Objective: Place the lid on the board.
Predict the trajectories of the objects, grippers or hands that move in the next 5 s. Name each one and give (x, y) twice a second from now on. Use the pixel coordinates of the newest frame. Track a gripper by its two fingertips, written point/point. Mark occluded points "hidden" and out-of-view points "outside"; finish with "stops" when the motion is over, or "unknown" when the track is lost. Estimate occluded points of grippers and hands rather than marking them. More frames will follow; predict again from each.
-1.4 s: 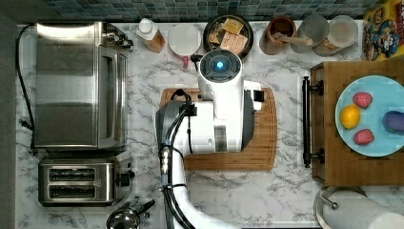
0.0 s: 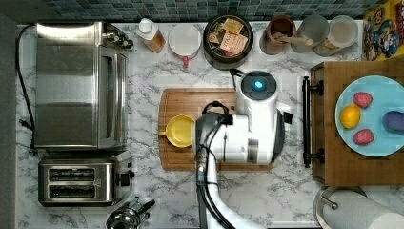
gripper: (251, 135)/(248, 130) (287, 149)/(284, 143) (284, 130)/(281, 125) (268, 122)/(266, 117) (265, 127)/(262, 122) (268, 132)/(262, 122) (266, 141)/(255, 117) (265, 140)/(253, 115) stops

